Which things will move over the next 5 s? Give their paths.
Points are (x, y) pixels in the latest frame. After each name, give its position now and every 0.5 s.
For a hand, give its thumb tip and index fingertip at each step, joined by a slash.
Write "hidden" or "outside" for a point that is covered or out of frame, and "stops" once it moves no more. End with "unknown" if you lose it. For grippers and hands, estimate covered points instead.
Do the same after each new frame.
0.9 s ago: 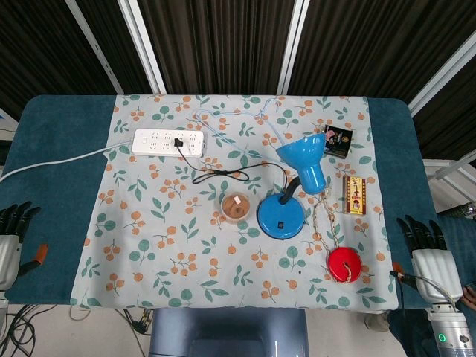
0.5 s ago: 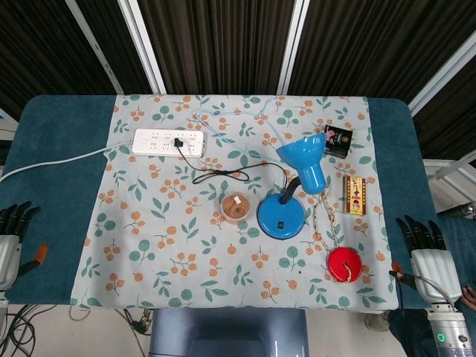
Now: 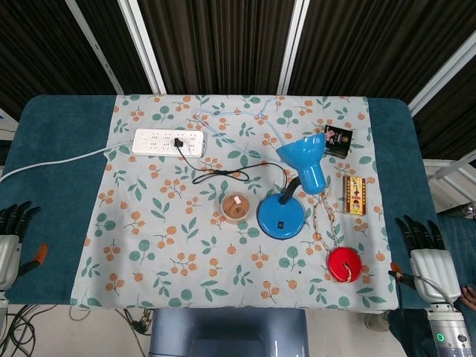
right robot hand: (392, 263)/(395, 219) (370, 268)/(367, 226) (334, 258)/(324, 222) (307, 253)/(295, 222) (295, 252)/(282, 223) (293, 253)/(278, 224) (293, 254)/(278, 224) (293, 254)/(279, 223) (300, 244)/(289, 212) (333, 255)/(332, 207) (389, 267)/(391, 220)

